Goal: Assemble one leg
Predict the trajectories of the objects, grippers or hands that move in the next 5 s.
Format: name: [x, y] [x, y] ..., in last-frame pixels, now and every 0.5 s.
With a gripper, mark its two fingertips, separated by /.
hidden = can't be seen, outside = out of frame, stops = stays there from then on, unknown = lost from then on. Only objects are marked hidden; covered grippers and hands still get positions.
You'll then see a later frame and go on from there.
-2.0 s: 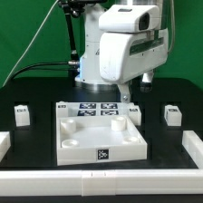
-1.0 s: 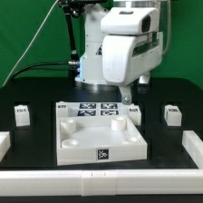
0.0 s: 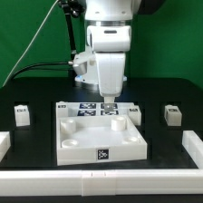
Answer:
white square tabletop: [100, 139] [100, 139] [100, 139] [100, 139] [101, 140] [103, 141] [113, 147] [127, 152] [133, 153] [149, 154] [152, 154]
gripper: [109, 109]/[109, 98] [104, 116]/[96, 105] [102, 126]/[96, 114] [102, 130]/[97, 119] [100, 124]/[99, 123] [100, 124]/[99, 123] [110, 129]/[110, 127] [134, 136]/[134, 135] [134, 136]/[133, 135] [151, 138]/[151, 137] [151, 140]/[149, 135]

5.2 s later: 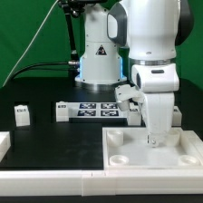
gripper: [153, 143]/[148, 132] [153, 144]/[147, 131] [158, 125]/[155, 115] [154, 126]/[158, 115] [154, 120]/[177, 114] [163, 117]/[193, 115] [161, 116]/[190, 114] [160, 112]/[188, 110] [158, 112]/[184, 110] [159, 116]/[185, 114] [166, 115]/[178, 115]

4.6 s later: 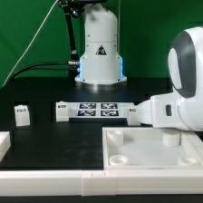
white table leg with tags: hidden hidden hidden [171, 88] [176, 93] [170, 88] [172, 90] [173, 98] [177, 102] [182, 106] [186, 110]
gripper: [159, 116]/[185, 114] [166, 115]/[178, 115] [166, 113]/[178, 112] [165, 88]/[178, 87] [170, 93]/[183, 92] [163, 84]/[177, 82] [162, 85]/[176, 84] [165, 91]/[180, 89] [164, 93]/[180, 91] [172, 94]/[189, 91] [179, 102]/[197, 99]

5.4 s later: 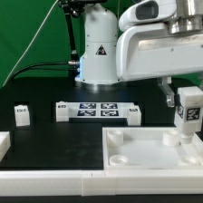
white table leg with tags: [189, 113] [188, 123] [190, 134] [194, 139] [193, 140] [192, 140] stops
gripper: [178, 106]/[196, 103] [177, 114]/[195, 111] [179, 124]/[197, 122] [183, 131]/[200, 128] [183, 132]/[200, 130] [183, 132]/[200, 129] [172, 134]/outside [168, 127]/outside [166, 125]/outside [169, 126]/outside [171, 127]/outside

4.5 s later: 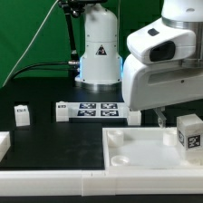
gripper: [169, 126]/outside [171, 127]/outside [180, 125]/outside [184, 123]/outside [188, 121]/outside [191, 120]/outside [175, 124]/outside [173, 132]/outside [178, 133]/outside [184, 131]/[201, 127] [182, 128]/[201, 130]

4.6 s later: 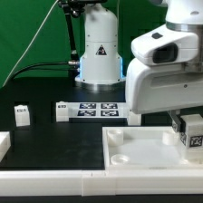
white table leg with tags: [193, 140] [191, 139] [189, 139] [188, 139] [188, 139] [189, 139] [189, 139] [191, 140] stops
gripper: [184, 131]/[201, 128] [182, 128]/[201, 131] [185, 126]/[199, 133] [181, 124]/outside [166, 131]/outside [172, 135]/outside [180, 135]/outside [182, 134]/[201, 132] [183, 132]/[201, 136] [184, 130]/[201, 139] [179, 129]/outside

